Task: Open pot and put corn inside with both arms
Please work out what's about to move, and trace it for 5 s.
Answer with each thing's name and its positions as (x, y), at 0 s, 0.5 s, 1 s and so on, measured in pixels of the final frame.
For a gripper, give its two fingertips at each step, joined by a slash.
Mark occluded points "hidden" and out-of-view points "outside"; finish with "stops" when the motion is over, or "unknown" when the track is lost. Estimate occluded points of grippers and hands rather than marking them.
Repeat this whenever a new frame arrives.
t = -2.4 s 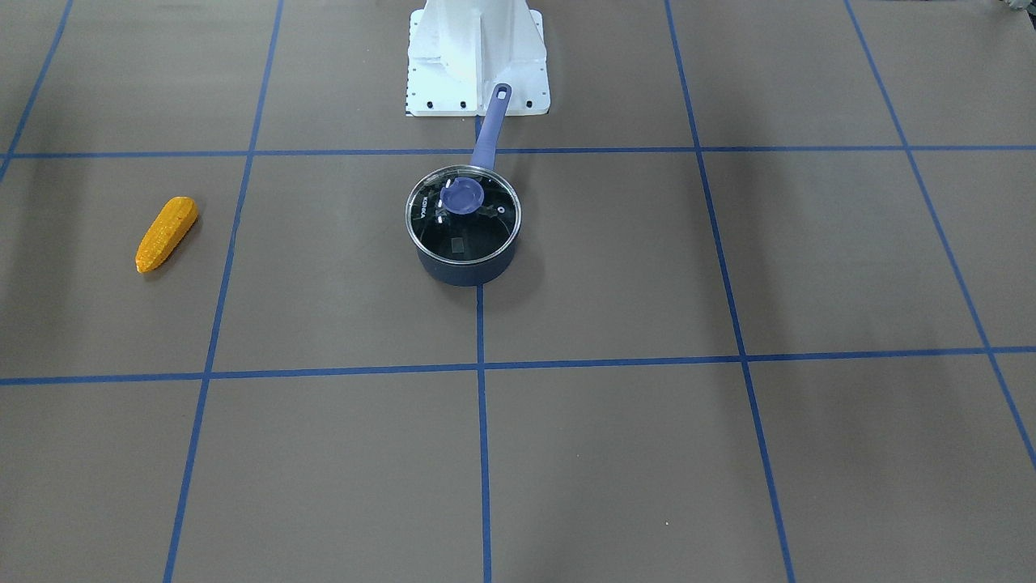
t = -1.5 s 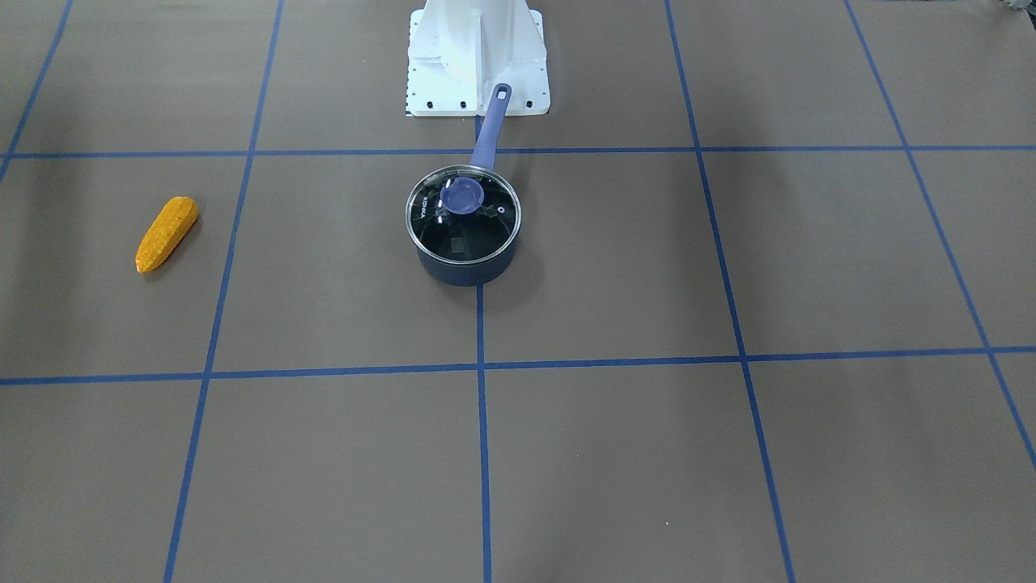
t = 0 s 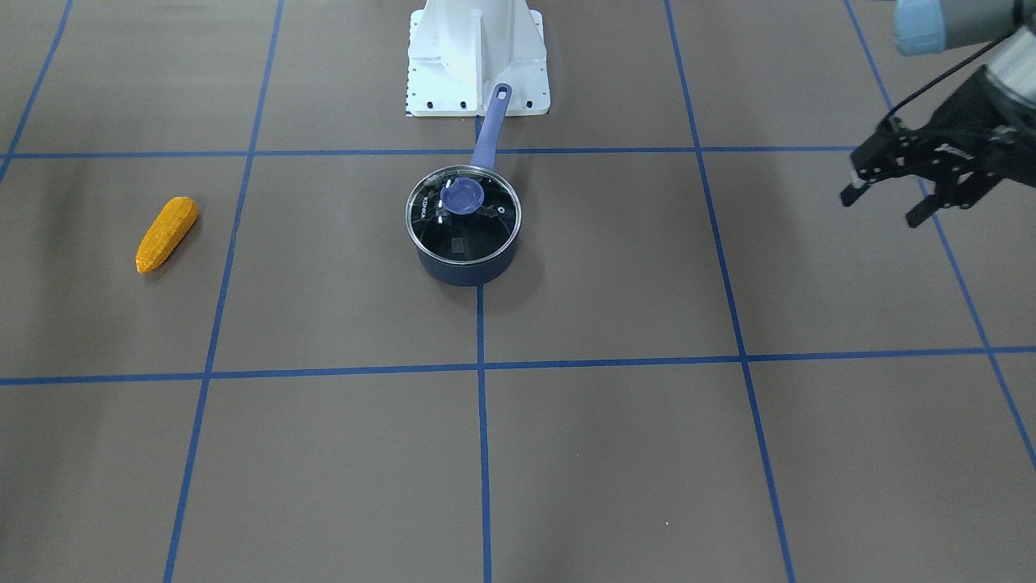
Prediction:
glass lid with blue knob: (463, 212) (463, 215) (463, 217) (463, 218) (463, 217) (463, 217) (463, 217) (463, 219) (494, 223) (533, 226) (679, 216)
robot's left gripper: (910, 224)/(849, 203) (688, 213)/(624, 205) (541, 199)/(477, 196) (493, 201)/(432, 200) (484, 193)/(424, 192) (484, 194)/(425, 192) (486, 196)/(428, 195) (481, 202)/(438, 201) (481, 202)/(438, 200) (552, 213)/(508, 206) (704, 207)/(661, 195)

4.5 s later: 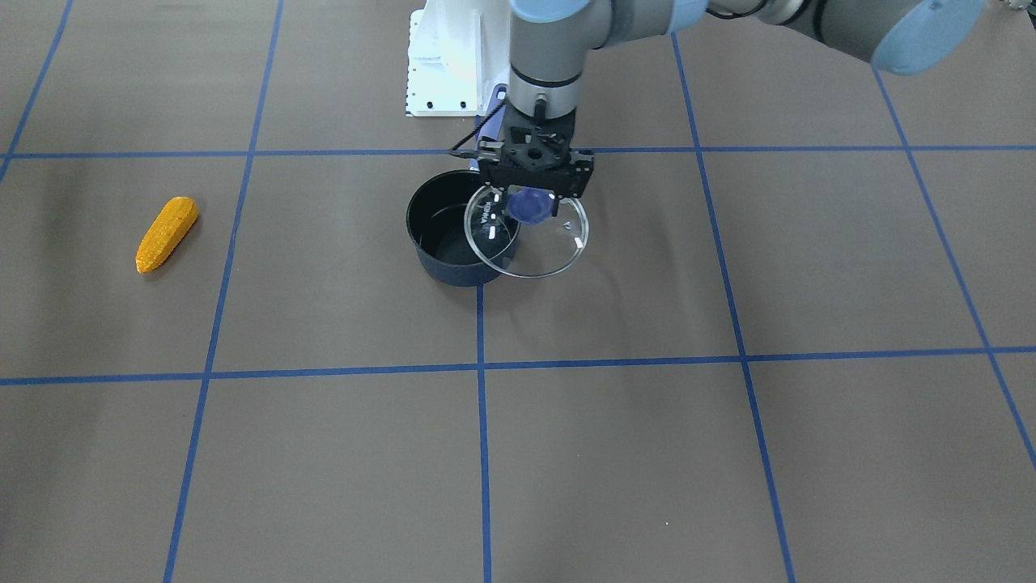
glass lid with blue knob: (526, 227) (672, 216) (746, 206) (794, 202) (798, 214) (801, 223) stops
robot's left gripper: (546, 213)/(502, 206) (699, 208)/(656, 196) (792, 192)/(752, 177) (822, 206)/(786, 189) (829, 218)/(795, 200) (845, 222)/(799, 198) (973, 220)/(911, 199) outside outside stops
robot's right gripper: outside outside outside outside outside outside outside (16, 241)/outside (105, 221)/(39, 222) (173, 238)/(116, 234) (181, 250)/(138, 247)

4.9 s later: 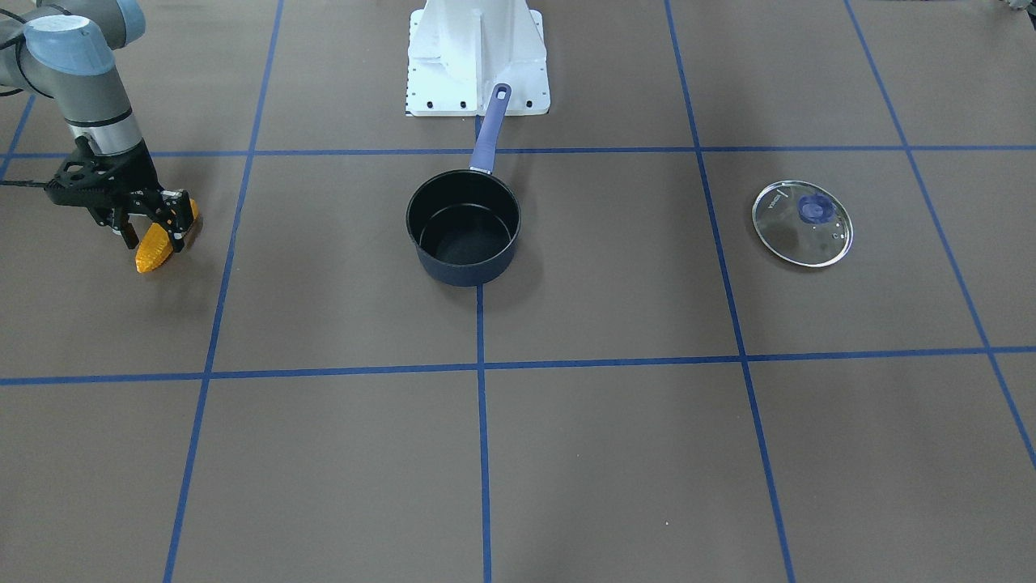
yellow corn cob: (167, 233) (223, 240) (283, 246) (374, 240) (465, 235) (485, 235) stops
robot's right gripper: (181, 249)/(134, 246) (187, 248)/(163, 247) (298, 260)/(273, 261) (446, 258)/(420, 259) (488, 241)/(444, 244) (472, 263)/(409, 268) (303, 347)/(228, 357) (52, 358)/outside outside outside outside

